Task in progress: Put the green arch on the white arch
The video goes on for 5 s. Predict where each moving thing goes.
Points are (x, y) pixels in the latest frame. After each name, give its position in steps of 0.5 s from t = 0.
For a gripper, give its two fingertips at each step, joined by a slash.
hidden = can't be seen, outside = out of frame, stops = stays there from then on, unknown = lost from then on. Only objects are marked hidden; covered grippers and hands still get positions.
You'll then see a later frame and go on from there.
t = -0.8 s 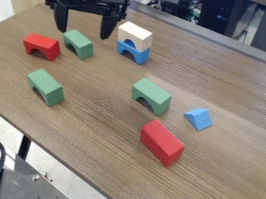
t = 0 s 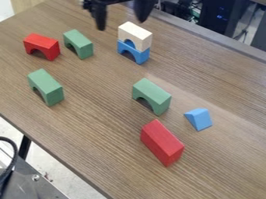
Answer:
green arch block: (152, 96) (152, 96) (152, 96) (152, 96) (152, 96) (149, 98) (155, 77) (181, 29) (159, 10) (143, 5) (138, 9)
black robot gripper: (101, 30)/(141, 22) (132, 66)/(163, 43) (129, 100)/(153, 79) (144, 94)/(166, 74) (147, 97)/(169, 79) (145, 109)/(164, 93) (154, 90)/(171, 76) (175, 42)/(190, 28) (156, 20)/(171, 8) (142, 15)/(156, 4) (138, 20)/(151, 8)

